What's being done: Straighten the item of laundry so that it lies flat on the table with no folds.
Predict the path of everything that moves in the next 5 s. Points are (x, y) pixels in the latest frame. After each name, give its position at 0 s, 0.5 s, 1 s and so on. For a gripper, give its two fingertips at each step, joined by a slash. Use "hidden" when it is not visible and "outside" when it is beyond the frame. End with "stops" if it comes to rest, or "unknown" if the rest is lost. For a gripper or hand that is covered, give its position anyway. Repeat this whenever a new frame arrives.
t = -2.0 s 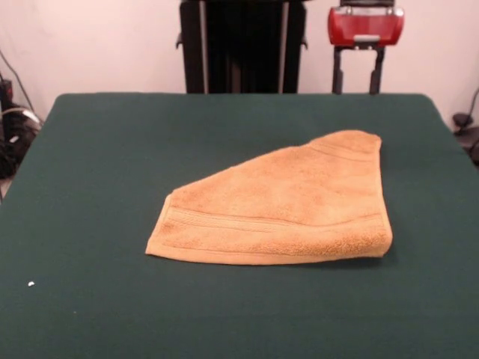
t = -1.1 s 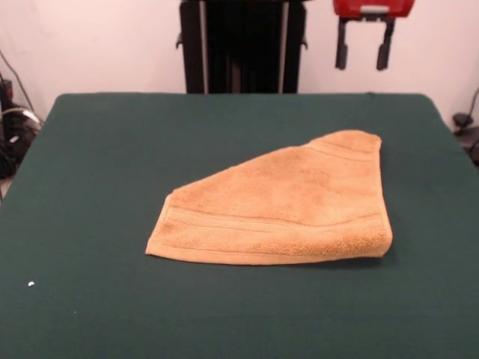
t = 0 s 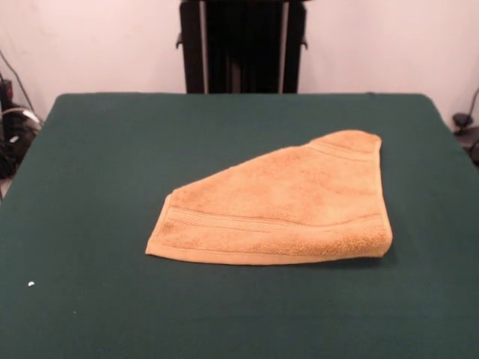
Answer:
gripper: (474, 8)/(425, 10) (440, 41)/(391, 41) (456, 102)/(406, 99) outside/(431, 148) outside/(431, 216) (439, 262)/(380, 253) (347, 264)/(296, 254) (338, 250)/(288, 242) (389, 239)/(338, 234) (418, 247)/(367, 243) (410, 251)/(359, 247)

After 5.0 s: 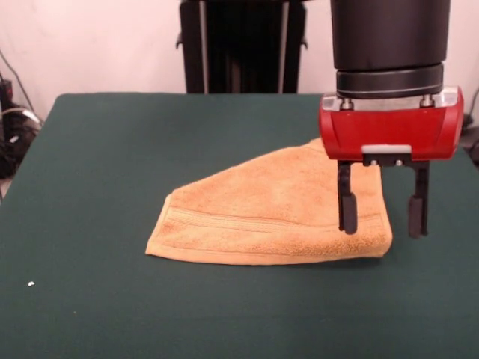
gripper: (415, 249)/(363, 245) (394, 254)/(345, 250) (377, 258)/(329, 253) (373, 248)/(329, 244) (372, 240)/(331, 237) (374, 244)/(335, 240) (378, 261)/(338, 258) (370, 281)/(334, 277) (363, 276)/(331, 273) (364, 247)/(333, 244) (373, 227)/(341, 224)

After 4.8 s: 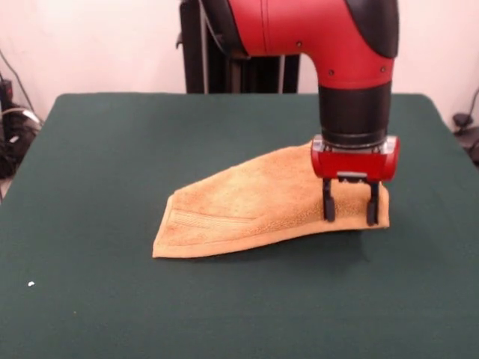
orange towel: (285, 198) (289, 207) (290, 209) (290, 209) (290, 209) (290, 209) (290, 210) (292, 214) (294, 216) (298, 218) (306, 223)
gripper: (368, 233)/(337, 230) (379, 223)/(347, 220) (390, 213)/(357, 211) (391, 198)/(356, 196) (371, 204)/(336, 201) (365, 232)/(333, 228) (364, 257)/(334, 252) (364, 260)/(335, 255) (343, 260)/(343, 260) (344, 260)/(344, 260) (362, 263)/(359, 262)

